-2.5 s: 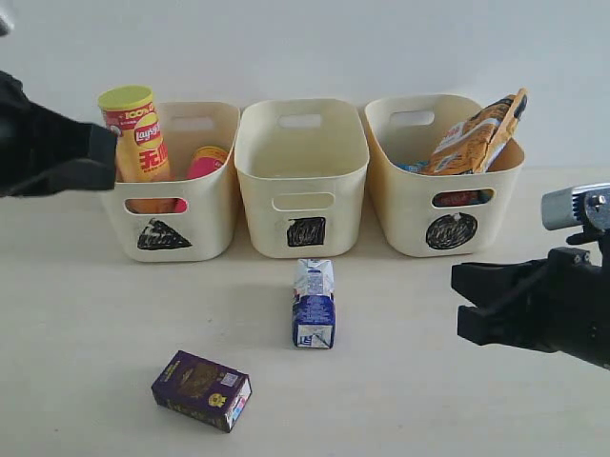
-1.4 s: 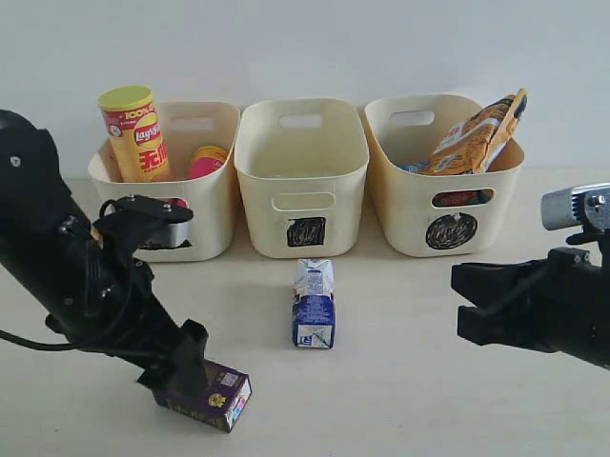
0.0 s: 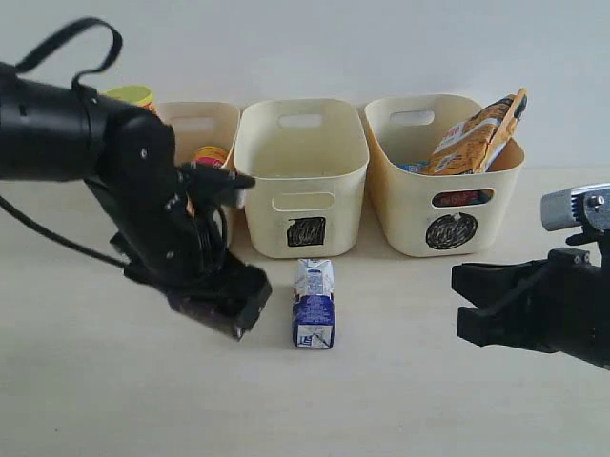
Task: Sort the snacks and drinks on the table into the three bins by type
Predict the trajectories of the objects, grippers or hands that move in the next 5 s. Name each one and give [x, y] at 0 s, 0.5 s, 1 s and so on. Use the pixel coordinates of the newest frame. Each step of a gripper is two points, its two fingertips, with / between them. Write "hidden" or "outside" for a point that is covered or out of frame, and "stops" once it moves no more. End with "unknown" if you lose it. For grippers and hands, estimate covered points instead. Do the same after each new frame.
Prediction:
purple box: [213, 308] [248, 255] [284, 203] [313, 166] [313, 188] [313, 209] stops
blue and white milk carton: [314, 304] [314, 304] [314, 304] [314, 304] [314, 304] [314, 304] [314, 304] [314, 304] [312, 304] [311, 304] [307, 256]
robot's left gripper: [191, 292]/[253, 318] [265, 117]/[329, 126] [297, 121]/[353, 133] [282, 125]/[349, 132] [297, 96]/[301, 97] [191, 95]/[195, 95] [19, 59]/[23, 59] outside outside stops
robot's right gripper: [455, 275]/[456, 275] [455, 275]/[456, 275] [455, 275]/[456, 275] [455, 274]/[456, 274] [455, 274]/[456, 274] [455, 274]/[456, 274] [455, 274]/[456, 274] [382, 252]/[383, 251] [312, 280]/[339, 273] [268, 306]/[327, 291] [289, 311]/[322, 302]

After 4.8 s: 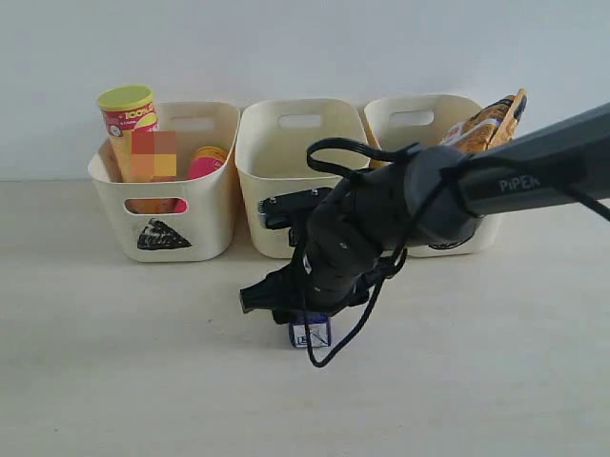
blue and white milk carton: [311, 304] [301, 185] [302, 110] [313, 109] [308, 133] [289, 212] stops
robot's right gripper: [282, 314]/[326, 302] [276, 203]/[313, 196] [285, 106]/[318, 104] [299, 122]/[329, 119] [288, 121]/[338, 113] [345, 102]/[350, 102] [516, 134]/[516, 134] outside outside outside outside

